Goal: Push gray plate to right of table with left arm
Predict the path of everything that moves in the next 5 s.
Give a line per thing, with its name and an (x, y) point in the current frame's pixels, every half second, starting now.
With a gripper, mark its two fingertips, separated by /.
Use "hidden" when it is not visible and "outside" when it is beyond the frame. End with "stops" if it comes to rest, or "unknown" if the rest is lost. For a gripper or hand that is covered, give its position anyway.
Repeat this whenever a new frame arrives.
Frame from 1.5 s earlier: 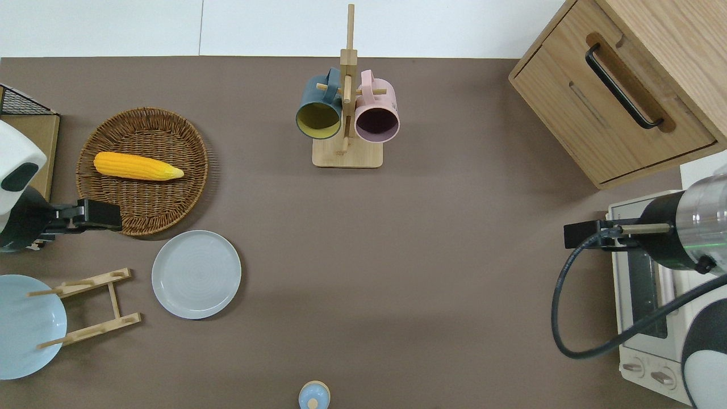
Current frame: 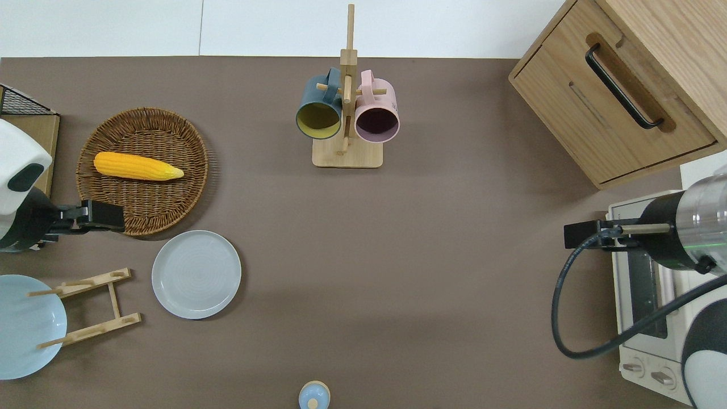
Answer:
gray plate: (197, 274) (197, 274) (197, 274) (197, 274) (197, 274) (197, 274) (197, 274) (196, 275) (200, 277) (226, 279) (280, 286)
left gripper: (124, 209)/(124, 228) (135, 221)/(134, 239) (146, 232)/(145, 250) (156, 244)/(155, 261) (164, 256)/(163, 271) (171, 268)/(170, 281) (174, 274)/(173, 287) (171, 274)/(170, 286) (171, 271)/(171, 283) (199, 271)/(199, 283) (255, 278)/(255, 290)

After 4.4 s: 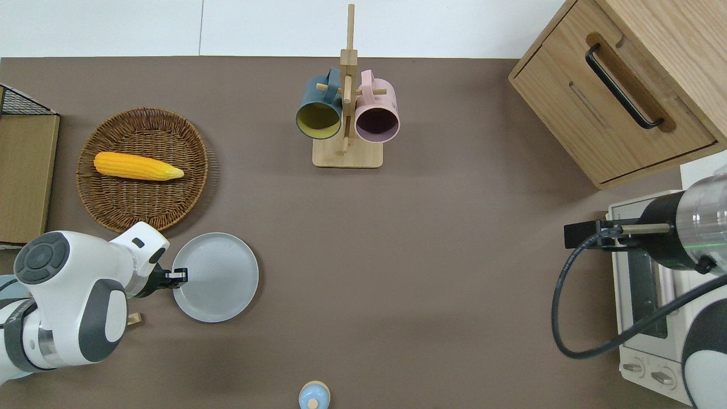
gray plate: (215, 277) (269, 285) (321, 291) (348, 290) (375, 289) (400, 290) (414, 290) stops
left gripper: (187, 269)/(187, 282) (243, 277)/(244, 288) (296, 283)/(297, 294) (324, 283)/(326, 295) (353, 283)/(355, 295) (379, 285)/(382, 297) (395, 284)/(398, 297) (396, 276)/(400, 290) (367, 257)/(370, 272) (319, 232)/(321, 249) (295, 225)/(296, 244)

